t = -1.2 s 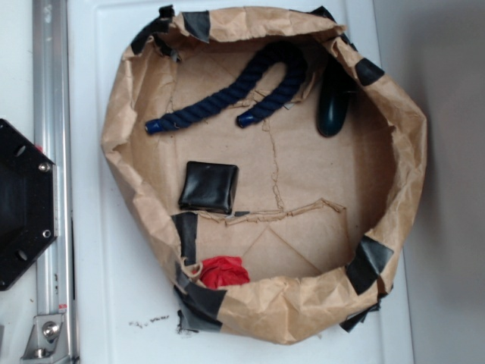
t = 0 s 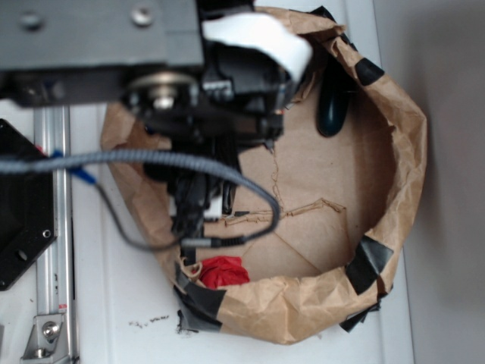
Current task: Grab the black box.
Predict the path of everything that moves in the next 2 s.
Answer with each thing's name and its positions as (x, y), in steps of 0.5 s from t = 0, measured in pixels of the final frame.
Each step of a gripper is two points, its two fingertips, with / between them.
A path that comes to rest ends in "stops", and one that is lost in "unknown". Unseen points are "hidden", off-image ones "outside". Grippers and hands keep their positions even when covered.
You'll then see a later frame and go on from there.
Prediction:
black robot gripper: (161, 165)/(231, 173) (173, 173)/(233, 180) (185, 181)/(236, 187) (180, 170)/(230, 176) (164, 146)/(218, 153)

